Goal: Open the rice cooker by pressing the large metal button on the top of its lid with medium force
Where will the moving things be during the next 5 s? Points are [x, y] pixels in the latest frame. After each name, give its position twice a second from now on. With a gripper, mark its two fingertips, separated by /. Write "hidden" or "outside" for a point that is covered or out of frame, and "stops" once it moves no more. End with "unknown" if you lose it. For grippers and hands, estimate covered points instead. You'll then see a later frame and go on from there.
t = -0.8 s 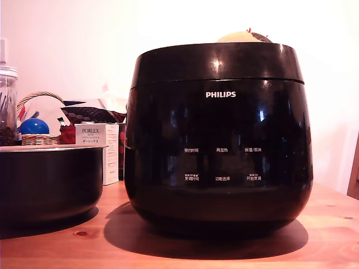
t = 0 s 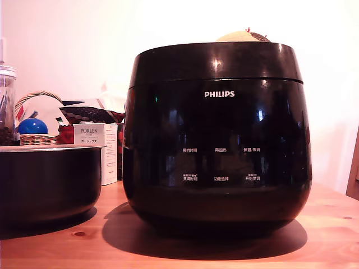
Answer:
black rice cooker lid: [217, 64] [217, 64] [217, 64] [217, 64] [217, 64] [216, 61] [216, 56] [216, 52] [213, 39] [209, 36] [208, 37]
black robot gripper: outside outside outside outside [221, 46]/[214, 48] [221, 40]/[214, 42] [221, 33]/[213, 35] [221, 25]/[212, 27] outside outside outside

